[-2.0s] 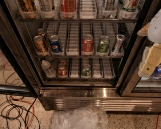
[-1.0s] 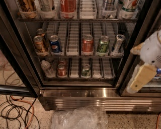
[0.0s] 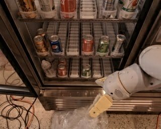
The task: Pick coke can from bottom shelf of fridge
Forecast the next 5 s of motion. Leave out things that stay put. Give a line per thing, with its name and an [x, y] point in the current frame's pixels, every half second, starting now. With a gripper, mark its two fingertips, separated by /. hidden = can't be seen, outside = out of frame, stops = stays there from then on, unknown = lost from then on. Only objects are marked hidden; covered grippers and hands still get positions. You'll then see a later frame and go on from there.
robot gripper: [96, 81]/[91, 115] [89, 81]/[81, 113] [83, 80]/[71, 111] [79, 80]/[65, 110] [76, 81]/[58, 109] [74, 80]/[53, 107] [75, 79]/[52, 104] [72, 81]/[50, 104] [72, 77]/[51, 99] [74, 71]/[53, 91] [73, 69]/[54, 89]

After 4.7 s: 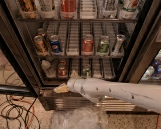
robot gripper: [74, 70]/[54, 90] [73, 69]/[53, 88] [71, 66]/[52, 85] [70, 65]/[51, 82] [69, 66]/[50, 82] [67, 64]/[48, 80] [67, 64]/[49, 78] [67, 65]/[51, 76] [66, 65]/[53, 75] [65, 65]/[54, 73] [64, 64]/[54, 71]

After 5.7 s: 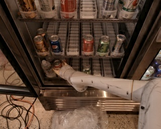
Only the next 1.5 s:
red coke can: [59, 67] [60, 67] [66, 69] [70, 72]
robot gripper: [63, 62]/[53, 69] [64, 62]/[54, 69] [70, 63]/[60, 71] [74, 65]/[64, 73]

